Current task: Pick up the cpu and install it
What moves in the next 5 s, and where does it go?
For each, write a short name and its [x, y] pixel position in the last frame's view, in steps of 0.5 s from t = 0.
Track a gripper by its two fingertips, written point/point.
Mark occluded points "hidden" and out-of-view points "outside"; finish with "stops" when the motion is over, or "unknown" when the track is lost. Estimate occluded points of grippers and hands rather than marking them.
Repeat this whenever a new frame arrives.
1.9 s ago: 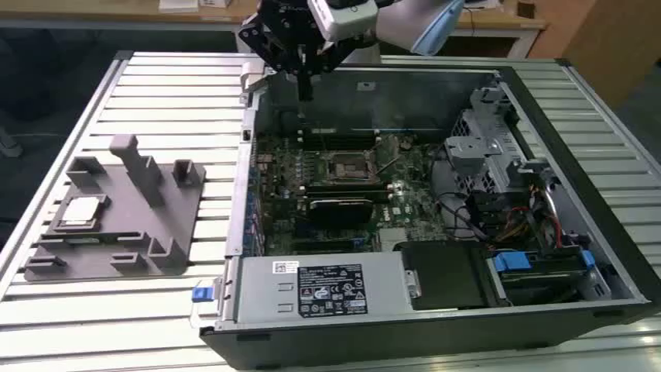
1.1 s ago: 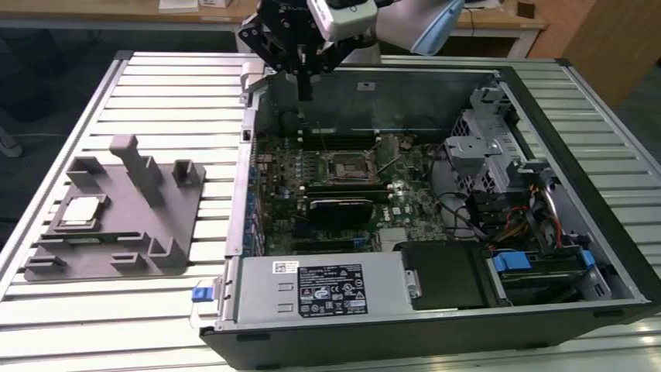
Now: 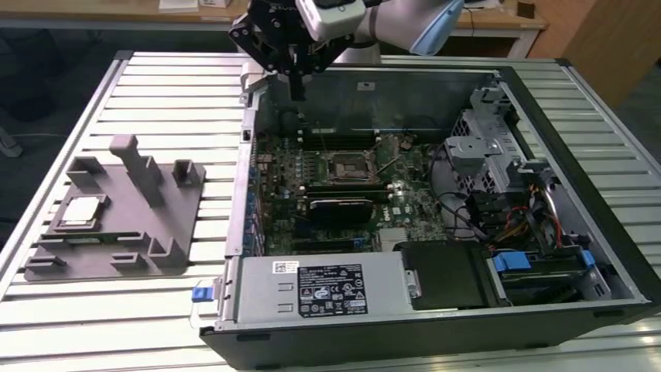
gripper: [297, 97]/[296, 97] [291, 97]/[290, 97] [284, 97]/[283, 97] [276, 97]/[276, 97] [267, 97]/[267, 97] [259, 97]/[258, 97] [249, 97]/[249, 97] [238, 97]/[237, 97] [227, 97]/[226, 97] [216, 98]/[215, 98] [204, 98]/[204, 98]

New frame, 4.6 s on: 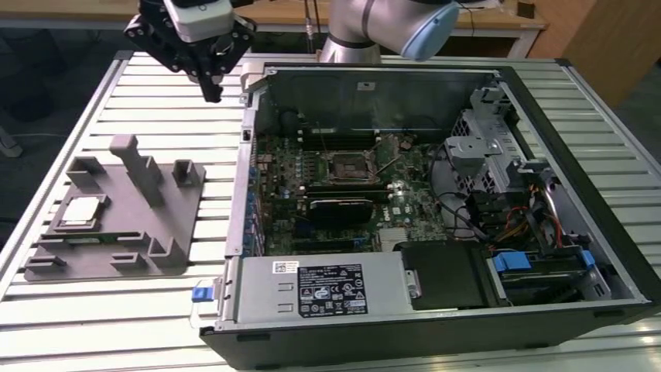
gripper: [213, 98]/[213, 98] [202, 98]/[202, 98] [192, 99]/[191, 99] [181, 99]/[181, 99] [172, 100]/[172, 100] [164, 101]/[163, 101] [155, 101]/[155, 101] [146, 102]/[145, 102] [139, 104]/[138, 104] [133, 106]/[132, 106] [127, 107]/[127, 107]

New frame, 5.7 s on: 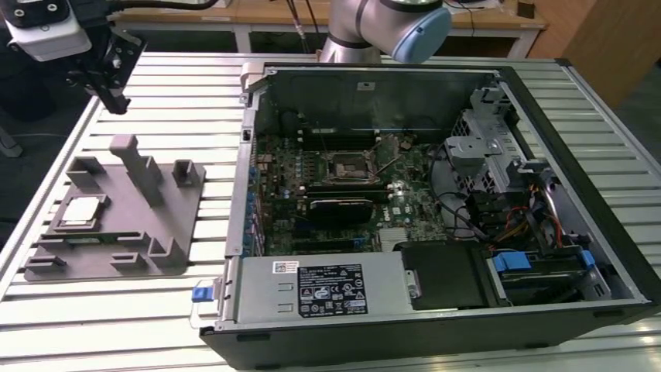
gripper: [120, 109]/[120, 109] [116, 112]/[116, 112] [112, 115]/[111, 115] [106, 118]/[106, 118] [102, 121]/[101, 121] [98, 124]/[98, 124] [94, 126]/[94, 126] [89, 129]/[89, 129] [86, 131]/[85, 131] [82, 134]/[82, 134] [80, 136]/[79, 136]

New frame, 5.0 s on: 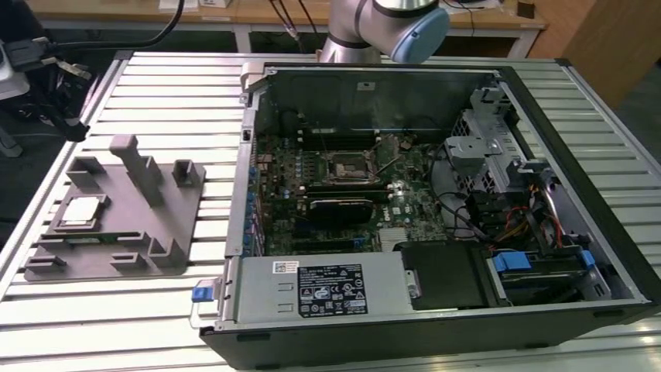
gripper: [80, 136]/[79, 136] [77, 139]/[77, 139] [74, 142]/[74, 142] [71, 146]/[71, 146] [68, 149]/[68, 149] [67, 152]/[66, 152] [65, 155]/[65, 155] stops

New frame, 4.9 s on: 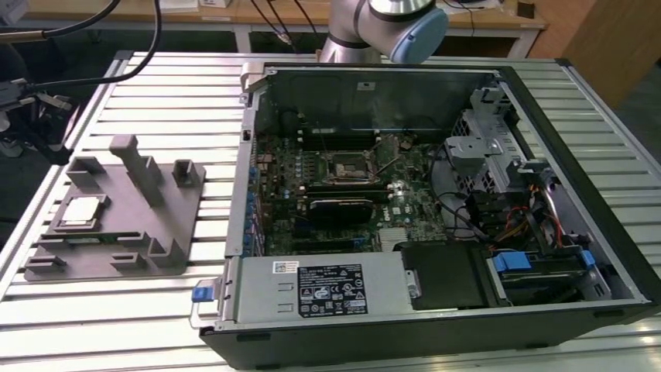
gripper: [64, 159]/[64, 159] [64, 161]/[64, 161] [62, 164]/[61, 163] [60, 167]/[60, 167] [60, 170]/[59, 170] [60, 174]/[59, 174] [61, 178]/[61, 178] [63, 182]/[62, 182] [64, 186]/[63, 186] [65, 189]/[65, 189] [67, 193]/[66, 193]

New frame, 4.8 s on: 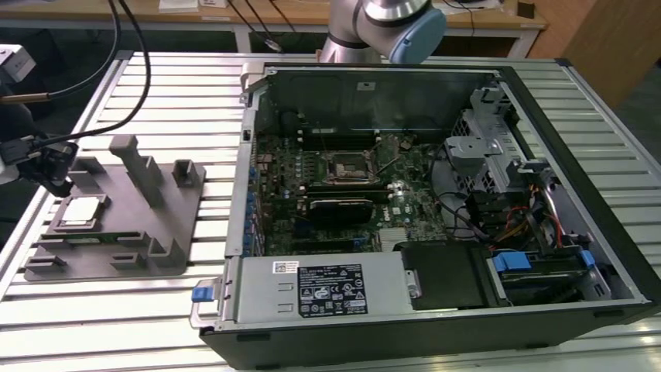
gripper: [66, 192]/[66, 192] [68, 195]/[68, 195] [71, 199]/[70, 199] [73, 202]/[72, 202] [75, 204]/[74, 204] [76, 207]/[76, 207] [77, 209]/[77, 209] [78, 208]/[78, 208] [78, 208]/[78, 208] [79, 208]/[78, 208] [85, 208]/[72, 208]

